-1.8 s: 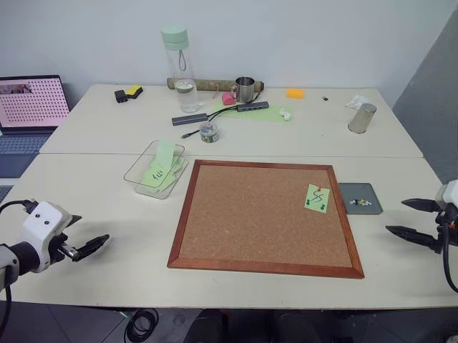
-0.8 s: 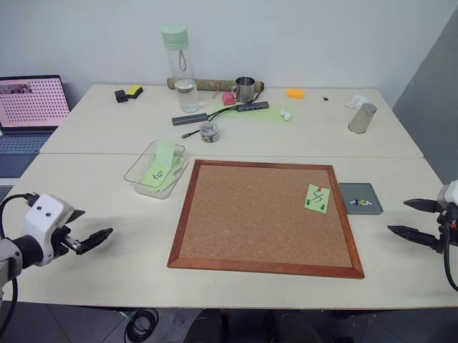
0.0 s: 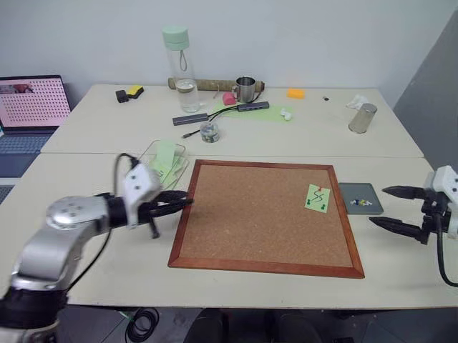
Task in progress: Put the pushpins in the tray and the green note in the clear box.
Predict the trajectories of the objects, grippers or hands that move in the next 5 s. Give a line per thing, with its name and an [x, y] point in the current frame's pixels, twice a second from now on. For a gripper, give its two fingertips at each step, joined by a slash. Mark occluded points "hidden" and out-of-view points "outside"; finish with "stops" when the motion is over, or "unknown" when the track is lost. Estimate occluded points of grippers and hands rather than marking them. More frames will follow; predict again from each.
left gripper: [193, 201]/[188, 194] [269, 210]/[267, 207] stops
right gripper: [369, 218]/[381, 189] [326, 194]/[341, 170] [313, 190]/[330, 172] [314, 187]/[321, 181] [315, 186]/[317, 184] [317, 180]/[319, 178] [333, 177]/[335, 175] [354, 187]/[358, 183] [334, 205]/[343, 193] [315, 211]/[323, 198] [315, 207]/[318, 203]

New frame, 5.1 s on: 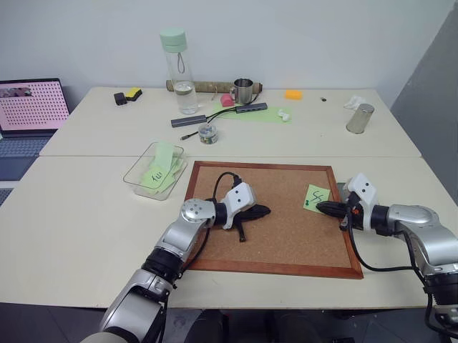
green paper note: [316, 199] [316, 199] [316, 199] [316, 199] [316, 199] [316, 199] [316, 199] [322, 185] [311, 179] [297, 176] [288, 178]
left gripper: [270, 211]/[269, 209] [270, 211]/[269, 209] [270, 211]/[269, 209] [270, 211]/[269, 209] [270, 211]/[269, 209] [270, 212]/[269, 209] [270, 212]/[269, 209] [271, 209]/[270, 207] [274, 189]/[267, 183] [294, 181]/[280, 175] [300, 175]/[296, 173]
right gripper: [316, 206]/[318, 204] [319, 197]/[321, 195] [342, 186]/[345, 184] [348, 190]/[358, 186] [314, 202]/[324, 191] [302, 205]/[310, 195] [302, 203]/[305, 200] [307, 192]/[309, 189] [299, 194]/[300, 190] [286, 195]/[287, 191] [278, 198]/[278, 193]

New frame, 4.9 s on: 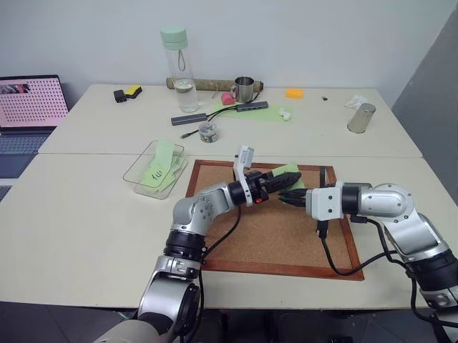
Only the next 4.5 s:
green paper note: [288, 178] [284, 179] [278, 182] [266, 182] [233, 172] [200, 163] [168, 159] [149, 166] [145, 171] [148, 171]
left gripper: [301, 174]/[297, 173] [293, 177]/[291, 175] [286, 178]/[283, 177] [273, 176]/[271, 175] [242, 167]/[239, 165] [211, 157]/[208, 156] [177, 149]/[174, 148] [159, 144]/[147, 140] [152, 156]/[125, 141] [87, 227]/[64, 206]
right gripper: [278, 198]/[279, 194] [276, 197]/[276, 192] [284, 187]/[284, 182] [307, 176]/[309, 170] [304, 175]/[309, 158] [300, 175]/[309, 147] [292, 182]/[301, 147] [283, 196]/[290, 161] [291, 199]/[300, 166] [366, 213]/[379, 186]

